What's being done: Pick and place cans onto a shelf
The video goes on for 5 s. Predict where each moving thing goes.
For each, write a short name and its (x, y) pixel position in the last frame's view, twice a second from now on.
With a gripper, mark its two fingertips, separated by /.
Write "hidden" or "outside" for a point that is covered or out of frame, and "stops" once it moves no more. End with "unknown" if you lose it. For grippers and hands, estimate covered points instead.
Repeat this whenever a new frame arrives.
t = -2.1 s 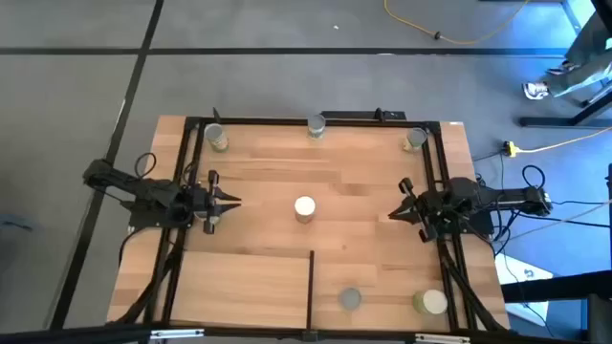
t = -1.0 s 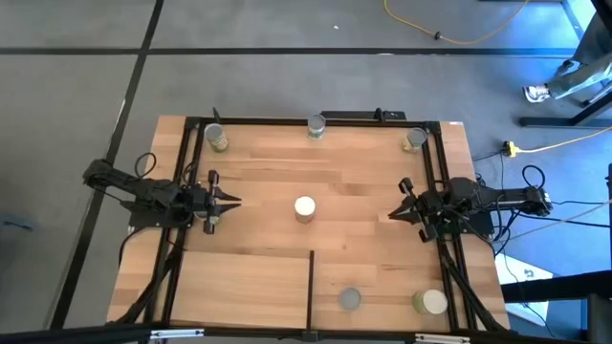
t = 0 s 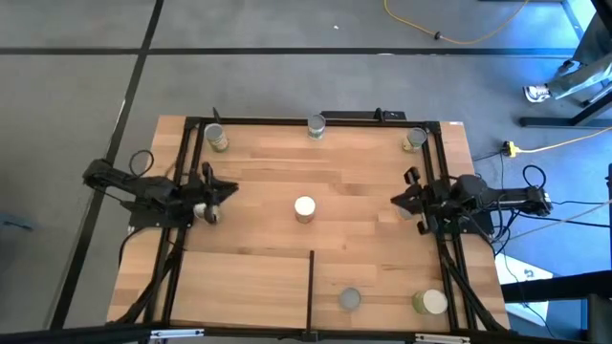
robot's left gripper: (238, 184)/(238, 187) (219, 148)/(221, 151) (212, 114)/(215, 117) (205, 128)/(208, 129) (209, 121)/(212, 123) (226, 144)/(229, 146) (214, 189)/(217, 189) (212, 205)/(216, 205) (214, 210)/(217, 211) stops
robot's right gripper: (392, 200)/(392, 198) (412, 155)/(412, 154) (411, 149)/(412, 148) (412, 143)/(413, 143) stops

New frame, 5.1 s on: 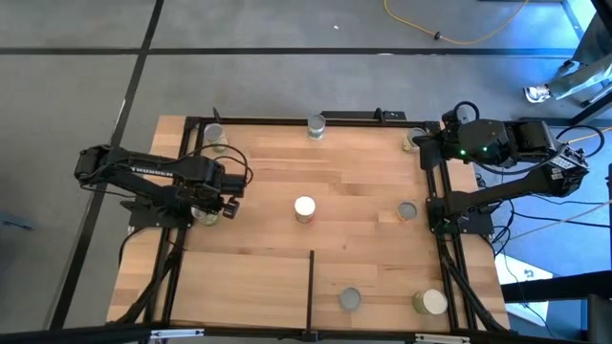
green can with white lid: (206, 213) (206, 213) hidden (207, 240) (201, 261) (192, 292) (189, 304) hidden hidden hidden (185, 302)
robot's left gripper: (209, 211)/(212, 212) (212, 214)/(212, 214) (212, 208)/(212, 208) (203, 227)/(203, 227) (198, 268)/(198, 268) (185, 302)/(185, 302) (178, 308)/(178, 308) (181, 313)/(181, 313) (183, 313)/(183, 315) (182, 311)/(183, 313) (191, 266)/(192, 267)
robot's right gripper: (412, 140)/(413, 139) (412, 140)/(413, 139) (411, 139)/(412, 139) (409, 141)/(410, 140) (408, 141)/(409, 140) (404, 140)/(404, 139) (402, 138)/(403, 137) (400, 139)/(401, 138) stops

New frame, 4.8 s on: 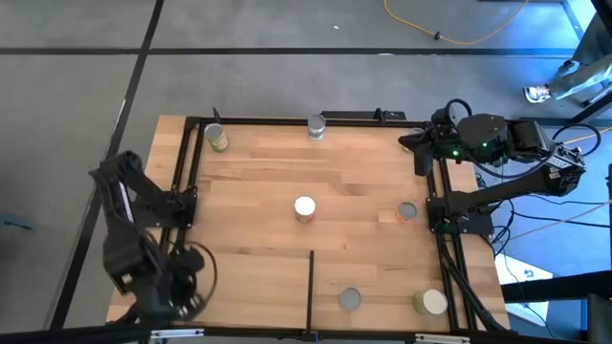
robot's left gripper: (190, 293)/(191, 294) (206, 227)/(208, 228) (220, 166)/(221, 167) (205, 127)/(207, 127) (218, 123)/(220, 123) (226, 132)/(228, 132) (222, 130)/(222, 130) stops
robot's right gripper: (398, 140)/(399, 139) (397, 141)/(398, 139) (398, 135)/(399, 134) (396, 130)/(397, 129) (390, 122)/(392, 121) (392, 113)/(394, 113) stops

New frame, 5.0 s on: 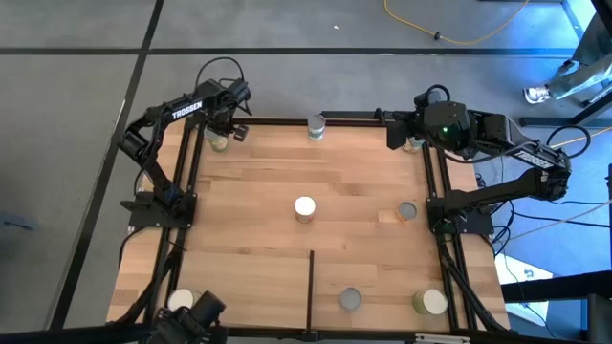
green can with silver lid: (216, 138) (216, 138) (216, 137) (217, 135) (226, 133) (250, 137) (246, 175) (213, 234) (205, 255) (197, 269) (192, 268)
robot's left gripper: (221, 134)/(222, 135) (221, 133)/(222, 134) (221, 136)/(223, 136) (221, 132)/(221, 132) (232, 125)/(232, 125) (245, 134)/(245, 134) (236, 175)/(236, 175) (202, 231)/(202, 231) (194, 256)/(194, 256) (189, 271)/(189, 271) (191, 274)/(191, 274)

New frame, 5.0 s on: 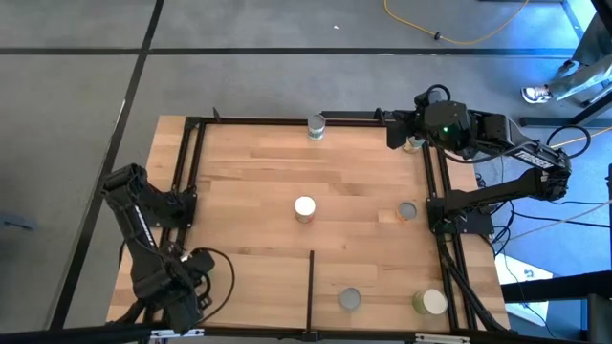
robot's left gripper: (191, 274)/(191, 274) (190, 270)/(190, 270) (190, 272)/(190, 272) (192, 273)/(193, 274) (202, 268)/(203, 269) (215, 225)/(216, 226) (221, 181)/(221, 182) (222, 174)/(223, 175) stops
robot's right gripper: (392, 113)/(394, 112) (392, 113)/(394, 112) (392, 113)/(394, 112) (392, 113)/(394, 112) (389, 117)/(390, 116) (377, 129)/(378, 128) (359, 159)/(360, 158) (325, 172)/(325, 171) (312, 190)/(312, 188) (303, 190)/(303, 188) (304, 199)/(304, 194)

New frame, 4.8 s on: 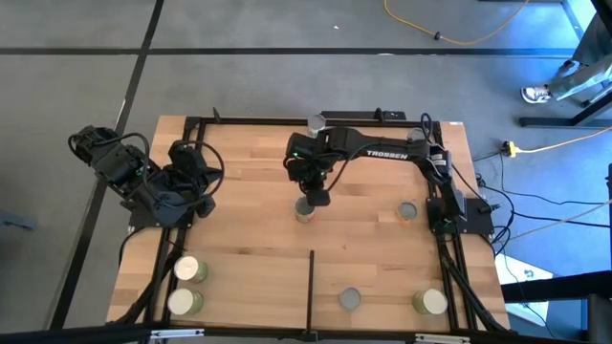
orange can with silver lid: (304, 209) (304, 209) (304, 209) (303, 209) (296, 207) (290, 206) (277, 208) (271, 230) (269, 256) (271, 273) (272, 276)
robot's right gripper: (303, 192)/(302, 188) (306, 201)/(305, 197) (304, 199)/(303, 195) (303, 201)/(302, 197) (298, 195)/(298, 195) (293, 197)/(293, 197) (280, 193)/(280, 193) (275, 220)/(275, 220) (270, 248)/(270, 248) (273, 260)/(273, 260) (271, 260)/(271, 258)

